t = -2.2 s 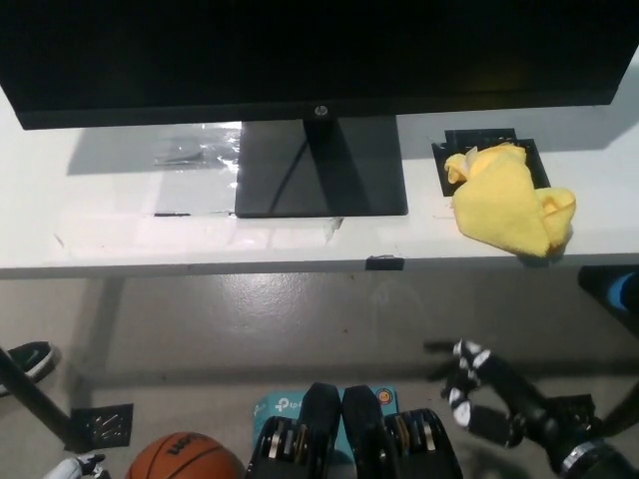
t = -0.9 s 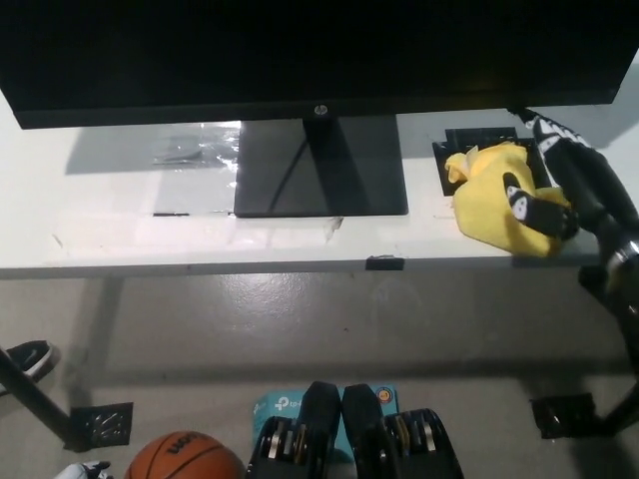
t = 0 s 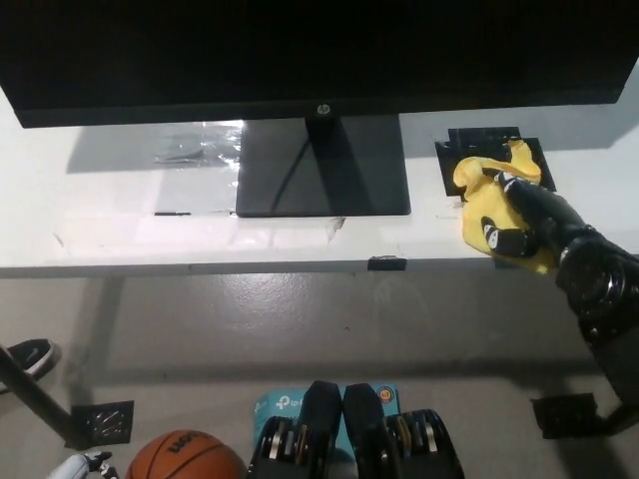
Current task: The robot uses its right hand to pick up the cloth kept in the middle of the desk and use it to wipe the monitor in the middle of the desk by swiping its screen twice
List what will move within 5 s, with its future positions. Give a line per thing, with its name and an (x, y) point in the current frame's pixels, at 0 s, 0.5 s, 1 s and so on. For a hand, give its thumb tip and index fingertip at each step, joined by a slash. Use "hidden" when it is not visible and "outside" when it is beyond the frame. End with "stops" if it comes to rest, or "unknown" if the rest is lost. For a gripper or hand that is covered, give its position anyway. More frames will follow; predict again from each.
yellow cloth: (507, 208) (522, 221) (525, 238) (560, 199) (613, 128) hidden (525, 4) (394, 6) (274, 16) (371, 8) (565, 20)
black monitor: (319, 70) (319, 70) (319, 70) (319, 70) (319, 70) (315, 70) (306, 71) (310, 70) (319, 69) stops
right robot hand: (485, 218)/(485, 172) (514, 207)/(505, 191) (513, 223)/(518, 197) (551, 188)/(570, 151) (613, 118)/(635, 78) outside outside outside outside outside outside
left robot hand: (116, 474)/(111, 454) (117, 475)/(113, 456) (121, 477)/(118, 460) (123, 477)/(123, 466) (121, 477)/(122, 473) (119, 477)/(120, 477) (118, 477)/(120, 476) (120, 477)/(121, 475) (122, 477)/(123, 476) outside outside

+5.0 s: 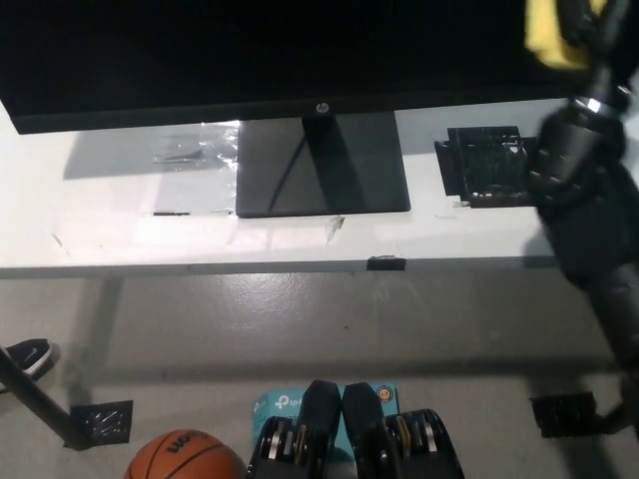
yellow cloth: (565, 20) (602, 40) (548, 25) (444, 12) (291, 13) (242, 22) (351, 82) (489, 165) (517, 192) stops
right robot hand: outside (604, 8)/(624, 0) outside outside outside (237, 0)/(246, 0) (334, 65)/(343, 46) (476, 159)/(485, 116) (507, 184)/(514, 136) (490, 181)/(503, 113) (496, 179)/(509, 108)

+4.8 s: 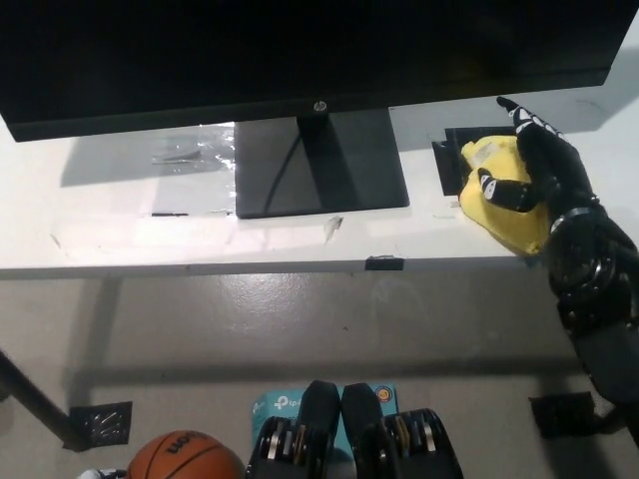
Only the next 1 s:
right robot hand: (481, 169)/(497, 98) (517, 195)/(526, 124) (511, 320)/(498, 289)

